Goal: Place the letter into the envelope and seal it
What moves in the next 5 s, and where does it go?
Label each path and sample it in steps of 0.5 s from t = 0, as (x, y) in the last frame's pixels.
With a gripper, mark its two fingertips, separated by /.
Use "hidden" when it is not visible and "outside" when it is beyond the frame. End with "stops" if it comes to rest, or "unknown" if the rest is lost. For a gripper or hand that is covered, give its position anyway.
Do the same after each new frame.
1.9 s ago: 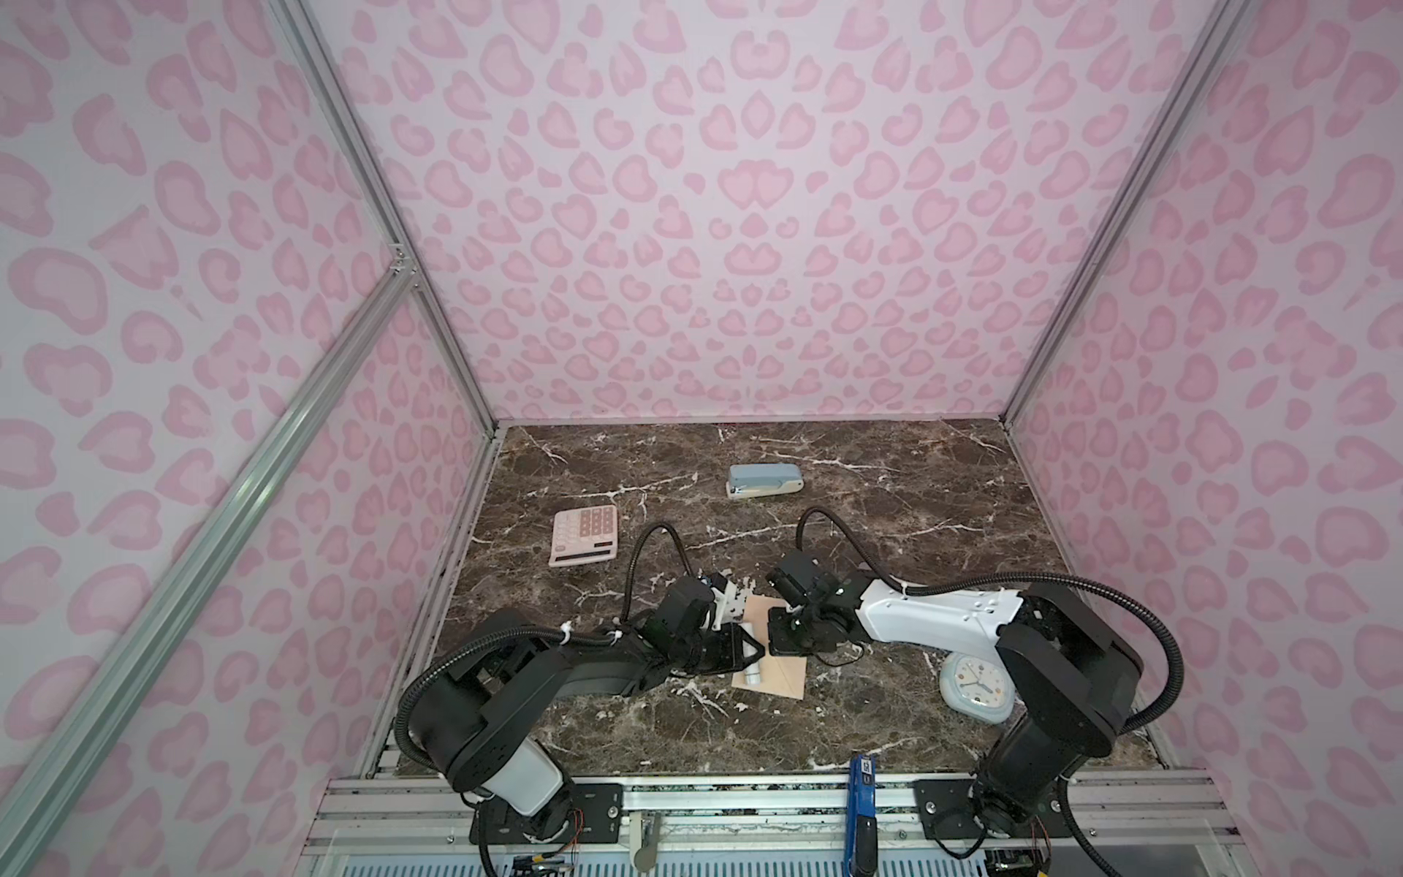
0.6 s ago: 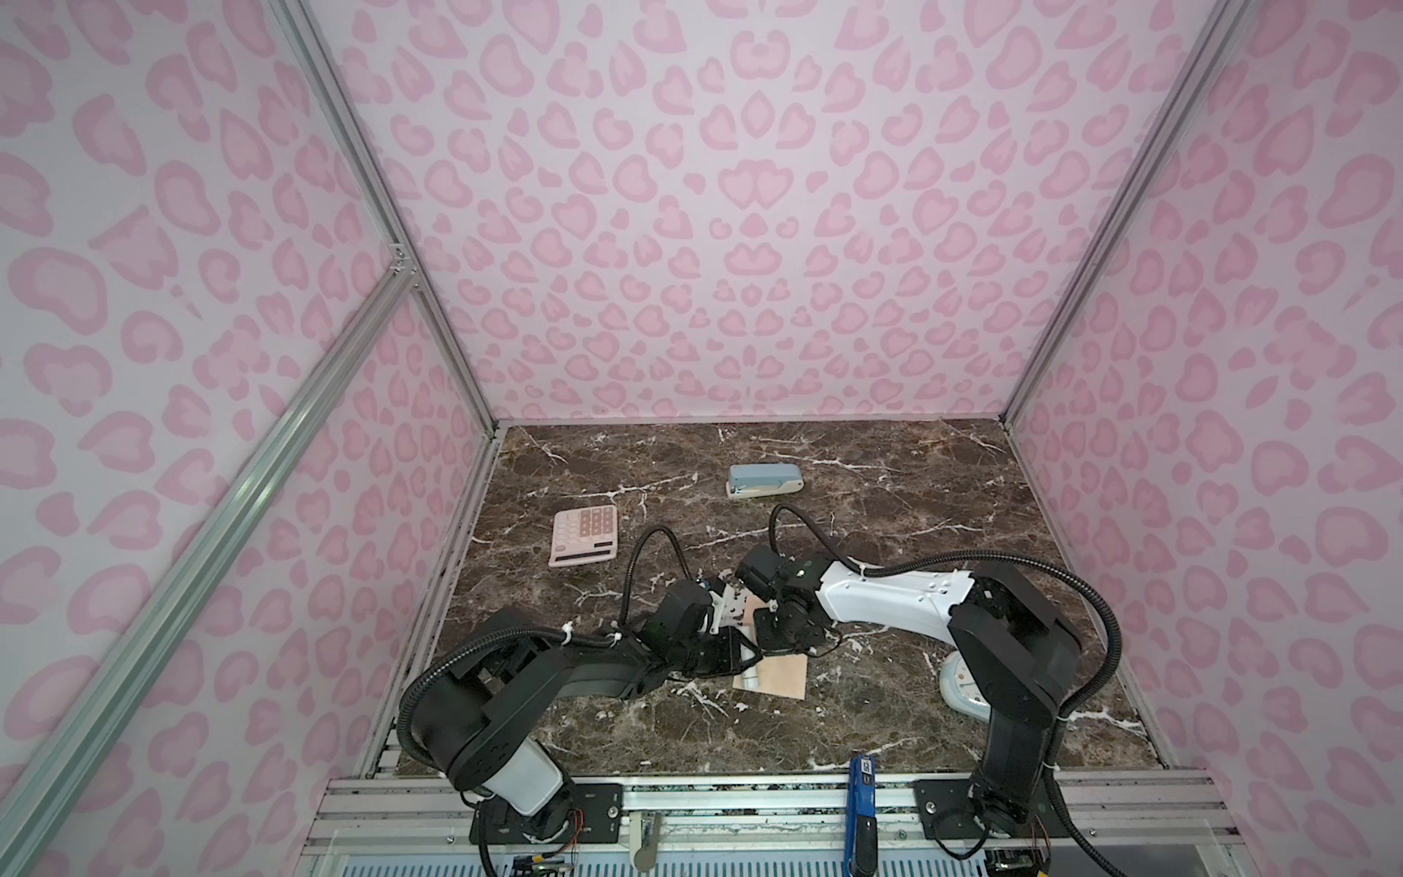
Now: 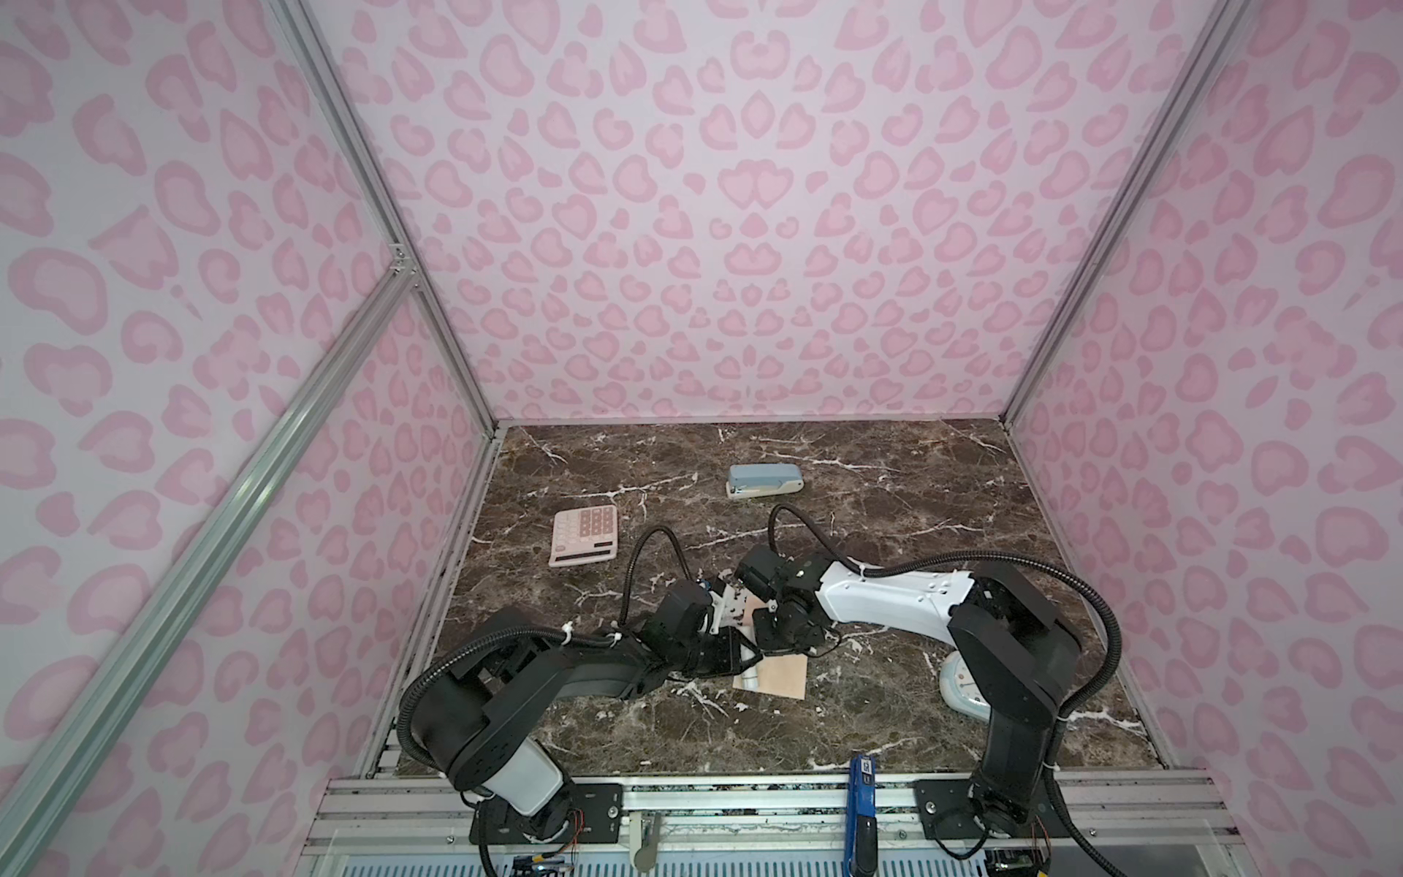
robot's right gripper: (775, 653)/(784, 652) (782, 653)/(783, 652) (780, 654)/(784, 654) (773, 656)/(784, 654) (779, 655)/(784, 654) (783, 654)/(783, 654) (779, 656)/(784, 655) (777, 656)/(784, 655) (774, 656)/(784, 654) (776, 651)/(792, 649) (802, 604)/(819, 605)

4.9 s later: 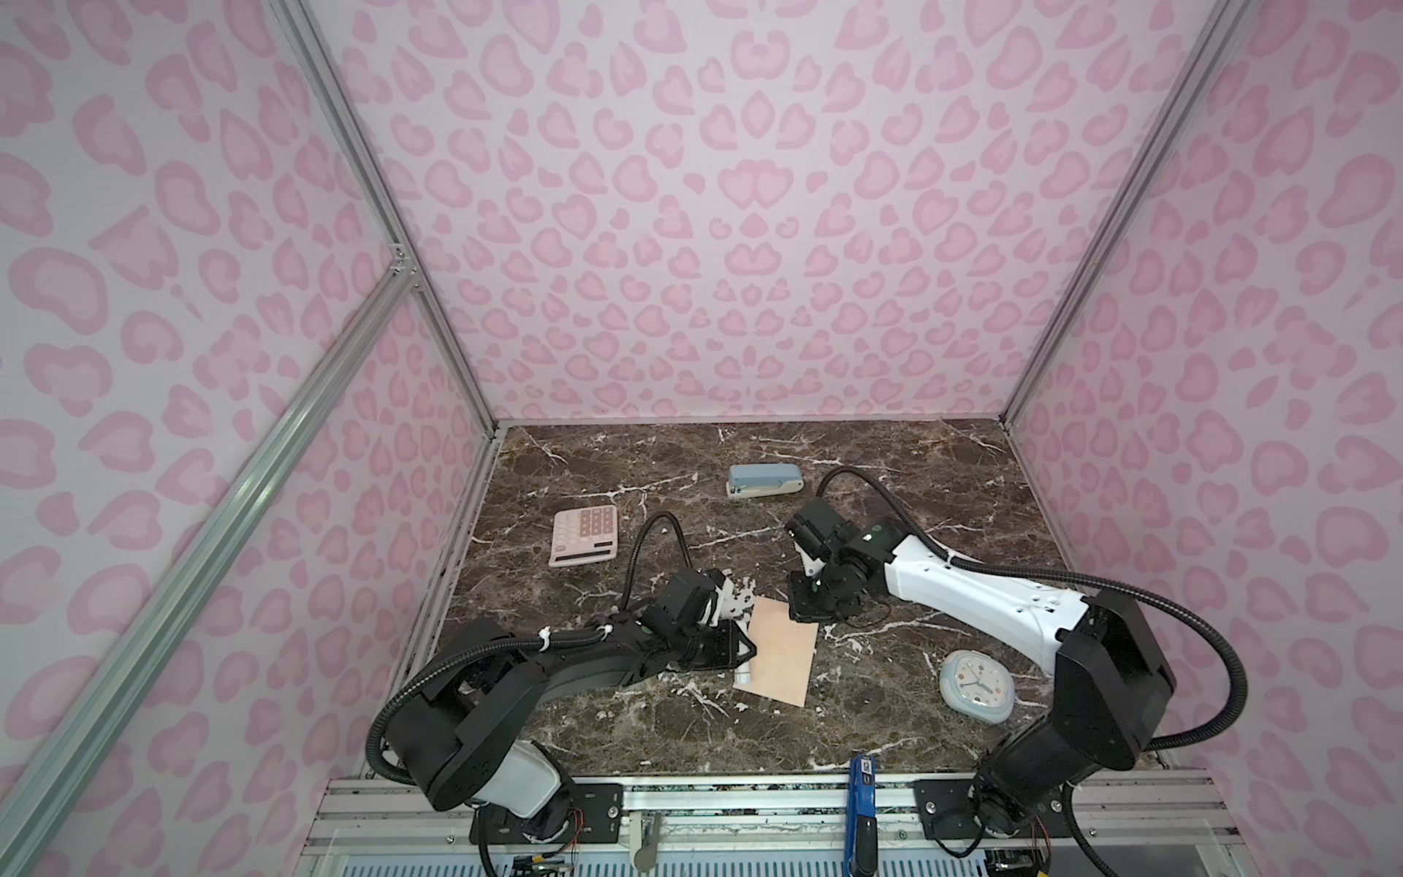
white glue stick: (743, 658) (745, 585) (708, 561) (732, 549) (756, 537) (756, 542) (754, 544) (756, 546) (756, 548) (751, 544) (739, 524)
robot's left gripper: (743, 652)/(755, 651) (749, 580)/(761, 581) (711, 548)/(724, 552) (740, 521)/(750, 527) (768, 526)/(774, 536) (768, 530)/(774, 541) (766, 534)/(772, 544) (767, 537)/(773, 548) (767, 537)/(773, 547) (763, 540)/(770, 549) (746, 513)/(759, 518)
robot's right gripper: (791, 616)/(808, 616) (823, 580)/(837, 578) (833, 581)/(848, 573) (773, 608)/(782, 591) (758, 599)/(766, 578) (757, 584)/(766, 562) (754, 582)/(762, 560) (753, 576)/(759, 560) (751, 579)/(755, 568) (749, 580)/(753, 570) (733, 552)/(744, 543)

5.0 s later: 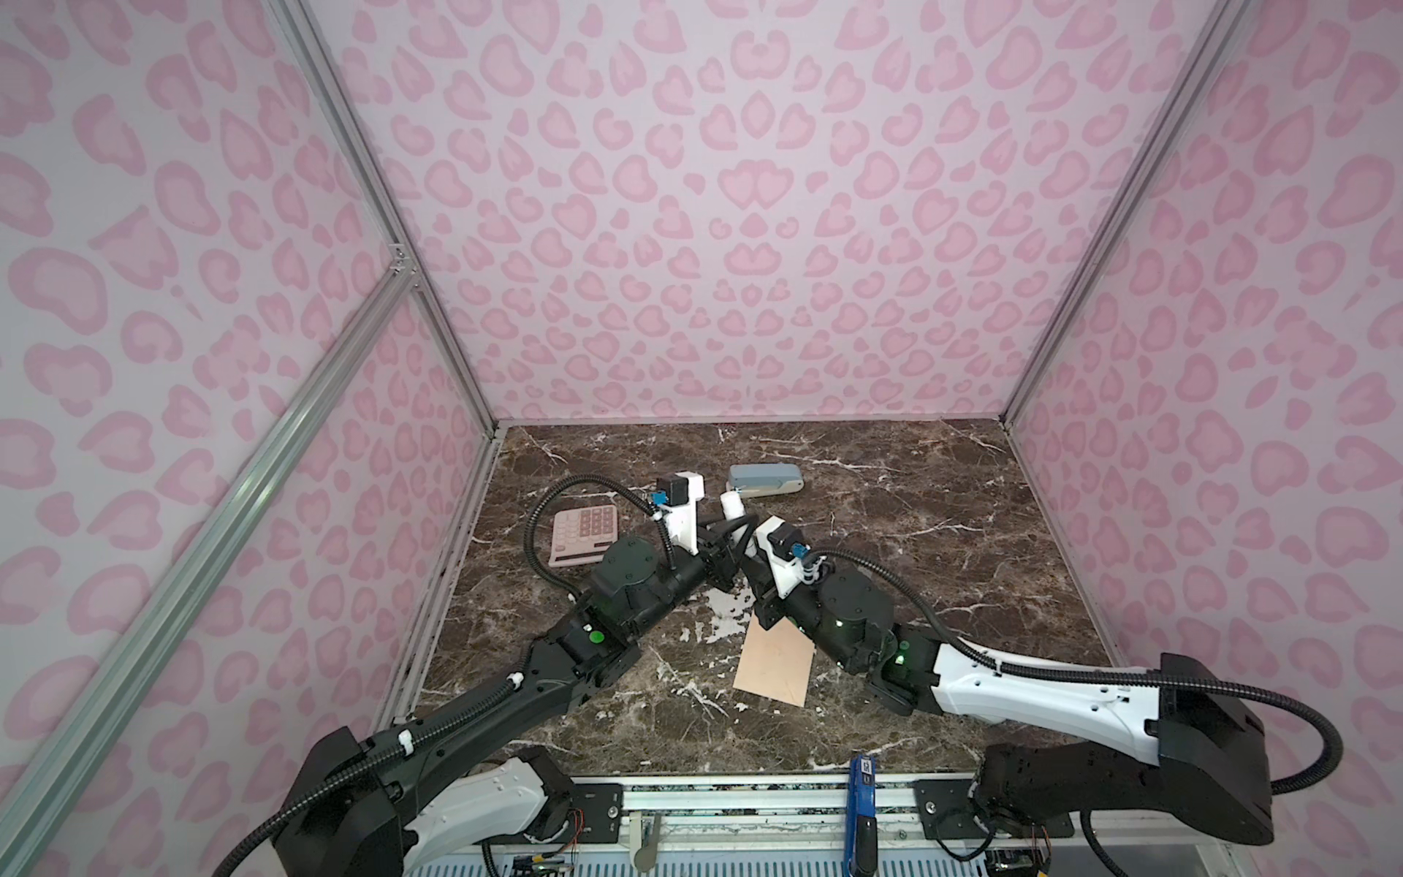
white glue stick: (739, 524) (725, 516) (711, 508) (720, 519) (739, 535) (743, 537) (745, 539) (742, 517) (737, 498) (737, 501) (728, 507)
robot's left gripper: (746, 514)/(759, 518) (742, 501)/(756, 504) (724, 497)/(737, 499) (732, 507)/(741, 514) (752, 522)/(756, 534) (757, 526)/(761, 537) (760, 528)/(764, 540) (758, 504)/(768, 514) (747, 485)/(760, 490) (746, 490)/(759, 495) (724, 491)/(737, 496)
robot's right gripper: (733, 552)/(744, 544) (734, 540)/(746, 533) (727, 552)/(755, 532) (764, 570)/(779, 546) (751, 584)/(759, 560) (740, 578)/(746, 556) (740, 570)/(742, 559) (734, 546)/(742, 536) (738, 527)/(750, 520) (732, 546)/(760, 528) (799, 553)/(821, 534)

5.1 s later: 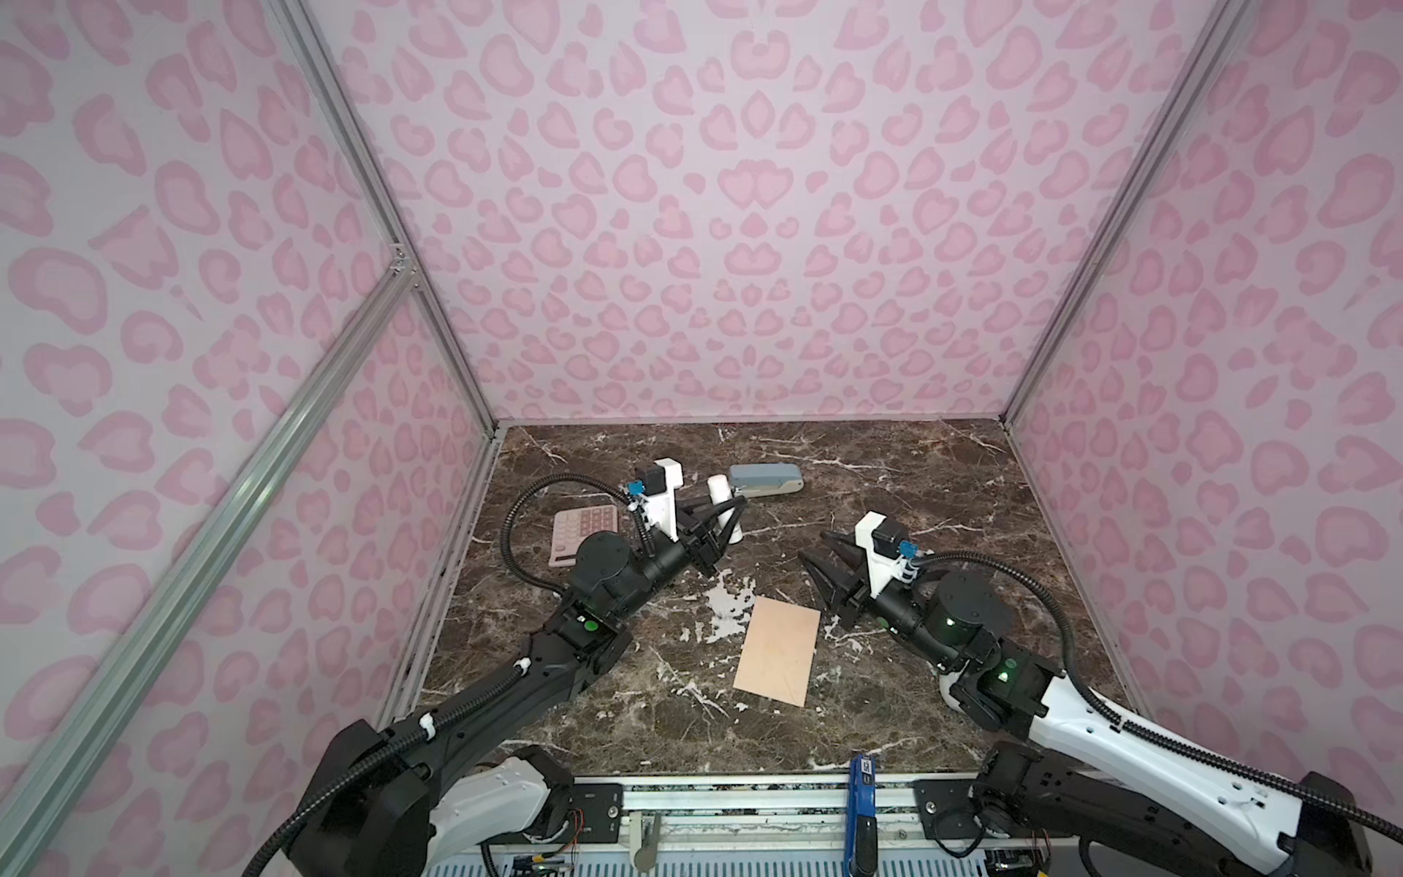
white glue stick: (726, 509) (737, 519) (749, 529) (757, 536) (758, 537) (758, 535) (757, 529) (758, 521) (757, 514) (734, 511) (740, 528)
robot's left gripper: (734, 494)/(745, 500) (769, 517)/(772, 528) (771, 521)/(773, 533) (774, 525)/(777, 537) (775, 526)/(778, 537) (773, 523)/(777, 535) (768, 518)/(777, 529) (772, 506)/(782, 516) (770, 501)/(781, 510) (739, 492)/(750, 501) (759, 519)/(764, 531)
robot's right gripper: (799, 554)/(819, 535) (770, 574)/(780, 554) (759, 571)/(765, 552) (752, 567)/(758, 550) (751, 566)/(754, 556) (752, 561)/(756, 550) (749, 554)/(758, 543) (755, 543)/(769, 534) (755, 541)/(775, 530) (768, 570)/(788, 549) (766, 580)/(778, 558)

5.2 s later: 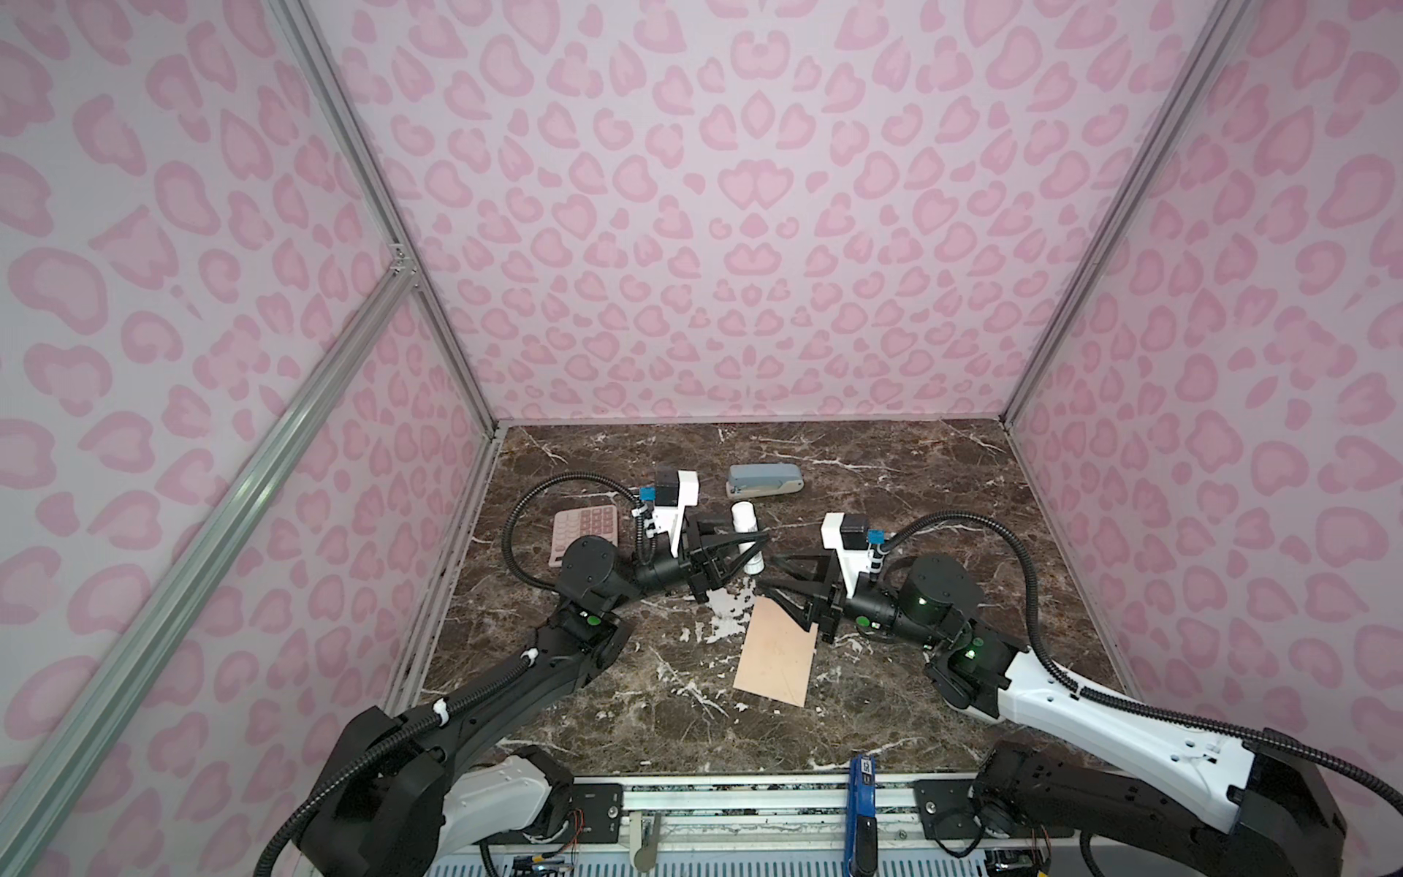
robot's right gripper: (760, 581)/(770, 558) (750, 574)/(757, 555) (750, 570)/(754, 558) (747, 559)/(754, 548) (748, 544)/(763, 536) (739, 567)/(767, 546) (768, 568)/(783, 547) (748, 587)/(756, 565) (750, 580)/(754, 567) (753, 575)/(760, 562) (757, 565)/(768, 554)

